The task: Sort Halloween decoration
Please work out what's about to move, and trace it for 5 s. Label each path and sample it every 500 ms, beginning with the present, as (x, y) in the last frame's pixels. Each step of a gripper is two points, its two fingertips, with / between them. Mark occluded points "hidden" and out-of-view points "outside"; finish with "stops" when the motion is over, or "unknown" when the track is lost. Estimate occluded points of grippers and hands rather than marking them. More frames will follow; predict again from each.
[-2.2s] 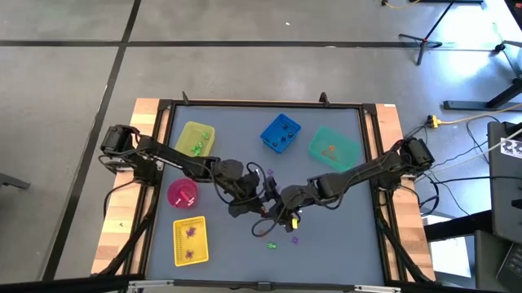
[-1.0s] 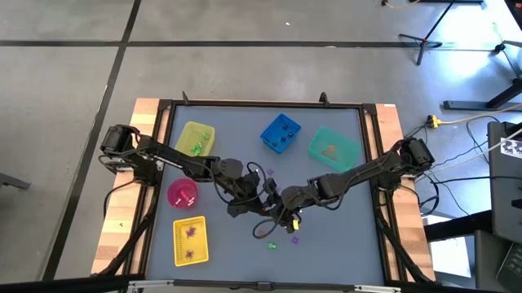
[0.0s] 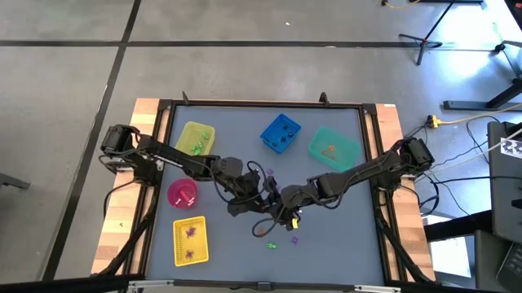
robot's left gripper: (266, 207)/(264, 213) (266, 200)/(265, 207) (269, 187)/(269, 195) stops
robot's right gripper: (260, 210)/(258, 207) (271, 204)/(270, 201) (301, 177)/(301, 174) (326, 146)/(326, 143) (330, 144)/(331, 140) (330, 146)/(331, 141) (327, 150)/(329, 144) (310, 150)/(312, 145) (295, 199)/(295, 192) (298, 214)/(298, 207) (300, 214)/(300, 207)

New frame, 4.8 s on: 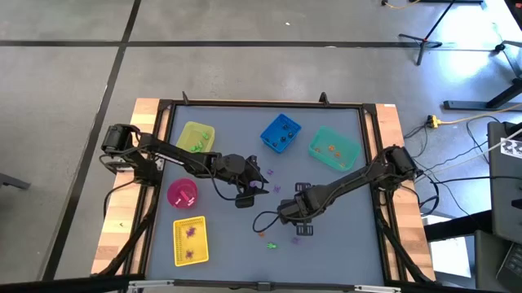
robot's left gripper: (270, 184)/(269, 192) (270, 184)/(269, 192) (270, 184)/(269, 193) (270, 184)/(269, 192) (270, 184)/(269, 192) (270, 184)/(269, 192) (257, 178)/(256, 187) (240, 191)/(237, 200) stops
robot's right gripper: (299, 214)/(299, 208) (301, 214)/(301, 208) (300, 215)/(300, 208) (300, 212)/(300, 211) (300, 212)/(300, 211) (294, 213)/(294, 213) (273, 207)/(273, 206) (248, 201)/(248, 200) (240, 201)/(240, 201) (239, 199)/(239, 198) (237, 198)/(237, 198)

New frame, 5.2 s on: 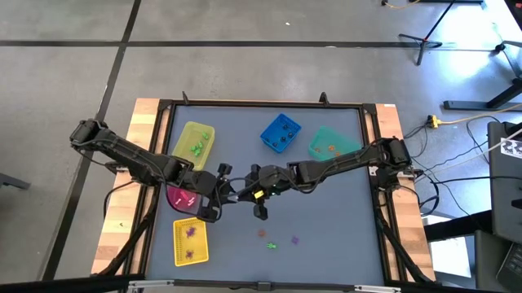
robot's left gripper: (239, 196)/(237, 202) (241, 196)/(238, 202) (240, 195)/(238, 201) (240, 194)/(238, 200) (240, 195)/(238, 199) (239, 197)/(239, 197) (239, 197)/(239, 197) (237, 195)/(237, 196) (234, 195)/(234, 195) (227, 193)/(227, 193) (190, 194)/(190, 194)

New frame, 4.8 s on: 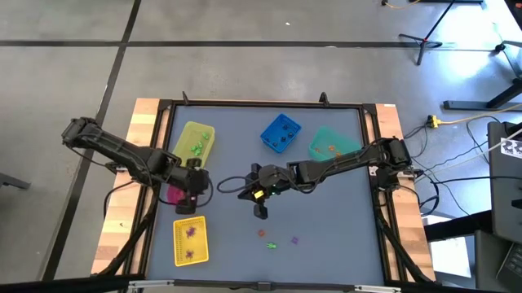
robot's left gripper: (205, 193)/(205, 193) (186, 194)/(186, 194) (186, 188)/(187, 193) (221, 184)/(222, 191) (254, 178)/(255, 185) (251, 180)/(256, 183) (259, 169)/(264, 174) (252, 182)/(258, 186) stops
robot's right gripper: (238, 198)/(238, 197) (241, 199)/(241, 198) (243, 197)/(243, 197) (271, 193)/(271, 192) (288, 197)/(288, 196) (291, 192)/(291, 191) (292, 192)/(292, 191) (297, 193)/(297, 192) stops

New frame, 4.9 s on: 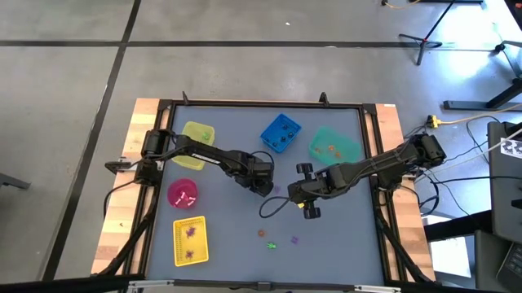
robot's left gripper: (250, 184)/(255, 187) (252, 185)/(254, 186) (262, 183)/(264, 185) (271, 171)/(272, 175) (270, 167)/(270, 175) (270, 168)/(269, 176) (271, 167)/(270, 176) (267, 169)/(267, 177) (267, 171)/(267, 174) (267, 173)/(267, 177) (267, 176)/(267, 177)

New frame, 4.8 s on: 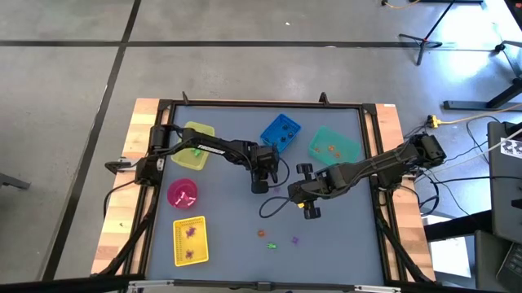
robot's left gripper: (267, 175)/(267, 177) (267, 176)/(267, 176) (267, 175)/(267, 175) (265, 171)/(265, 171) (263, 168)/(264, 173) (263, 168)/(264, 174) (262, 170)/(263, 176) (263, 172)/(263, 175) (263, 173)/(263, 173) (252, 178)/(252, 178) (217, 225)/(217, 225)

